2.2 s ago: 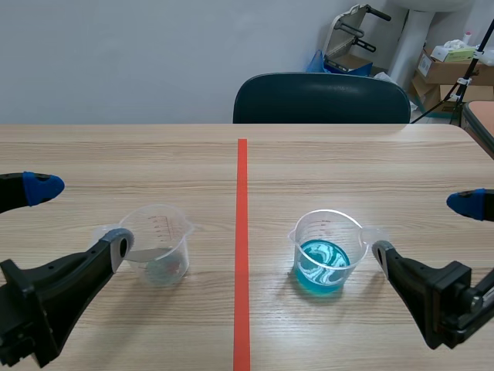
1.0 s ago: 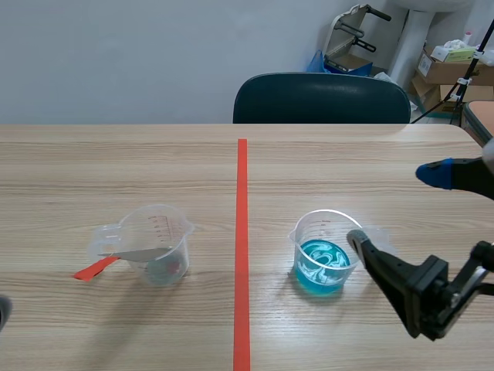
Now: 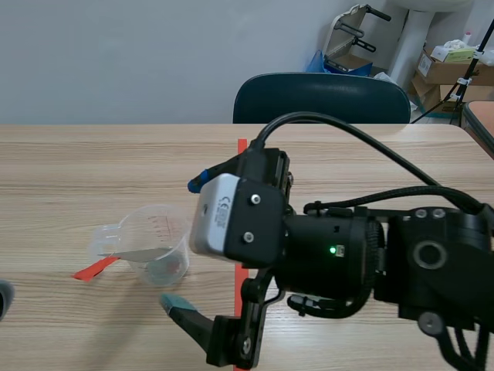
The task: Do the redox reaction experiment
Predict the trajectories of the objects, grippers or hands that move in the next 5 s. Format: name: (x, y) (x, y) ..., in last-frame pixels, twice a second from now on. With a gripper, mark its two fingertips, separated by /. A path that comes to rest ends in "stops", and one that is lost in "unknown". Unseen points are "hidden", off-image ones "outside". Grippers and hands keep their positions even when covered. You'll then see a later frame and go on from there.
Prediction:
metal strip with red tape tab: (127, 258) (127, 258) (129, 245) (121, 215) (110, 181) (99, 148) (99, 126) (100, 115) stops
robot's right gripper: (167, 292)/(195, 191) (102, 277)/(131, 183) (101, 244)/(116, 199) (107, 221)/(108, 219) (101, 172)/(102, 170) (70, 85)/(72, 83) (60, 27)/(62, 25) stops

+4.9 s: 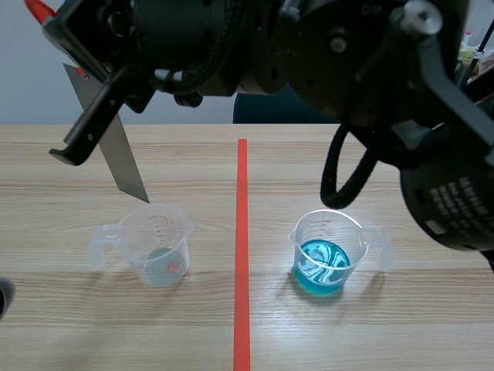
metal strip with red tape tab: (99, 117) (99, 117) (99, 117) (99, 117) (99, 117) (133, 114) (213, 129) (291, 145) (323, 154) (348, 161) (347, 164)
robot's right gripper: (60, 28)/(62, 26) (60, 28)/(62, 26) (60, 28)/(62, 26) (60, 28)/(62, 26) (60, 28)/(62, 26) (101, 31)/(103, 29) (192, 50)/(194, 49) (308, 77)/(309, 75) (361, 98)/(362, 96) stops

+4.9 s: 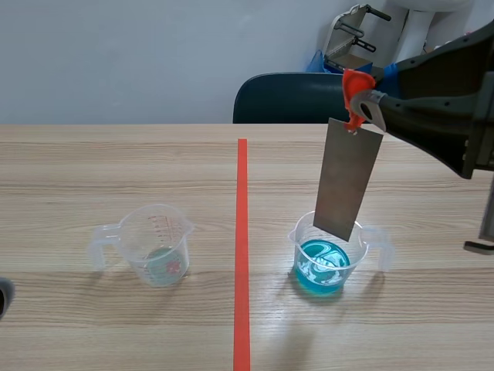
robot's left gripper: outside outside outside outside outside outside outside (48, 235)/(48, 235) (215, 203)/(215, 203) (271, 214)/(271, 214) (291, 214)/(291, 214)

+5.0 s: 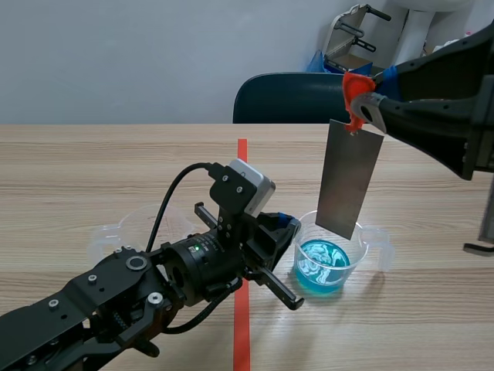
robot's left gripper: (291, 214)/(291, 214) (281, 217)/(281, 217) (237, 285)/(241, 290) (204, 254)/(265, 317) (196, 254)/(258, 312) stops

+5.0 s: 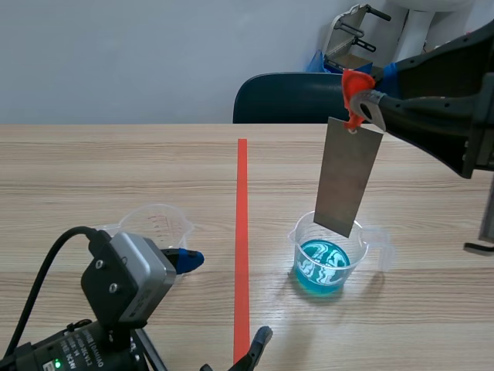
metal strip with red tape tab: (347, 162) (345, 163) (340, 173) (336, 202) (329, 225) stops
robot's right gripper: (360, 96)/(361, 94) (360, 99)/(361, 97) (358, 118)/(359, 116) (342, 154)/(343, 152) (329, 186)/(330, 185) stops

